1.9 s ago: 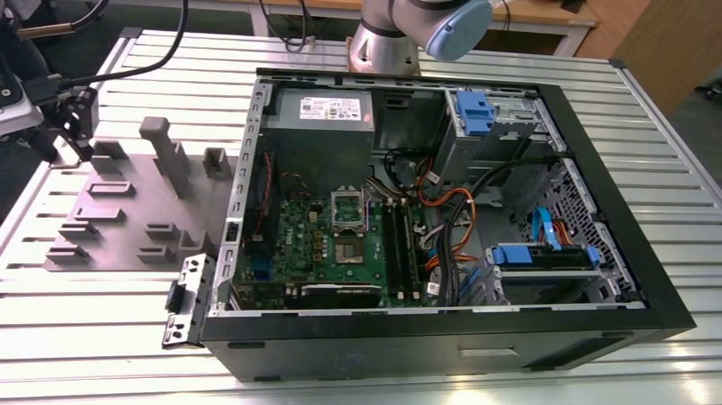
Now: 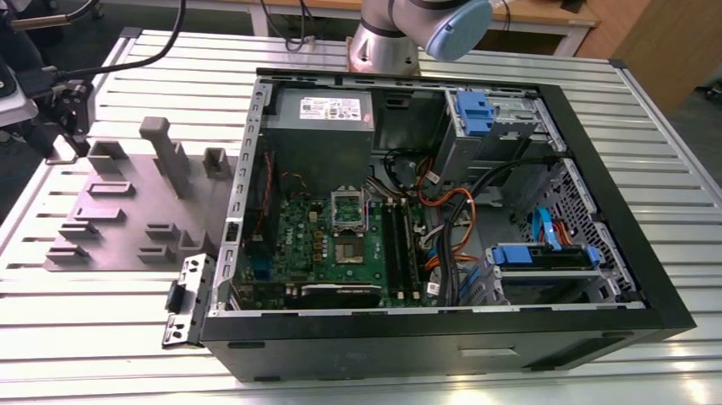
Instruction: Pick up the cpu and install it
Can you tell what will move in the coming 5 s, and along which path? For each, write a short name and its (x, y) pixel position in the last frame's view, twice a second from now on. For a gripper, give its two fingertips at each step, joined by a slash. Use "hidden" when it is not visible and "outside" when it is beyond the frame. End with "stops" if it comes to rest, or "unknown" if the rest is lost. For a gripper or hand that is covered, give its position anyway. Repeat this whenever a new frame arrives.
small square CPU chip: (61, 161) (58, 159) (56, 156) (54, 154) (53, 153) (52, 152) (52, 152) (50, 150) (48, 148) (45, 144) (41, 139)
gripper: (89, 160)/(57, 161) (87, 158)/(55, 158) (84, 155)/(52, 155) (84, 154)/(51, 154) (83, 153)/(51, 154) (82, 152)/(50, 153) (81, 151)/(49, 152) (80, 150)/(48, 150) (79, 148)/(46, 148) (76, 144)/(43, 145) (73, 140)/(39, 140)

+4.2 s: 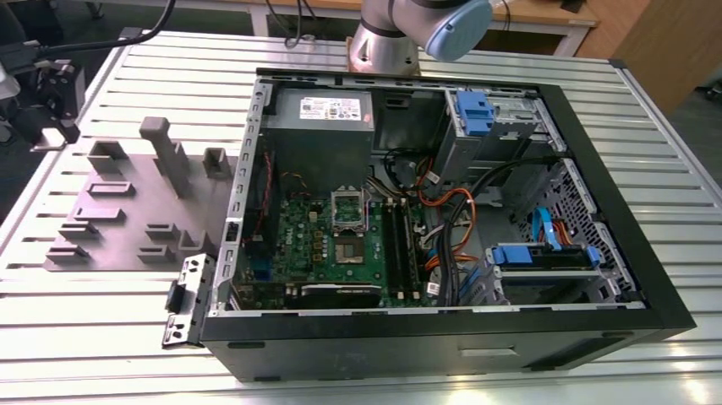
small square CPU chip: (47, 147) (43, 142) (39, 137) (35, 131) (29, 125) (23, 116) (16, 107) (10, 100) stops
gripper: (78, 147)/(45, 147) (74, 142)/(41, 142) (71, 138)/(37, 138) (67, 132)/(32, 133) (61, 125)/(25, 125) (54, 116)/(17, 116) (47, 107)/(9, 107) (41, 100)/(3, 100) stops

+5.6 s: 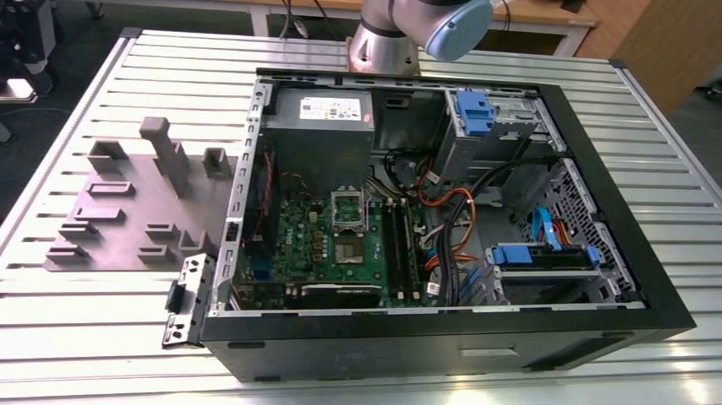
small square CPU chip: (15, 99) (18, 99) (22, 99) (26, 100) (30, 100) (35, 100) (39, 100) (42, 100) (45, 100) stops
gripper: (48, 100)/(10, 100) (51, 100)/(12, 100) (54, 100)/(16, 100) (59, 100)/(21, 100) (63, 100)/(25, 100) (67, 100)/(29, 100) (70, 100)/(33, 100) (74, 100)/(36, 100) (77, 100)/(40, 100) stops

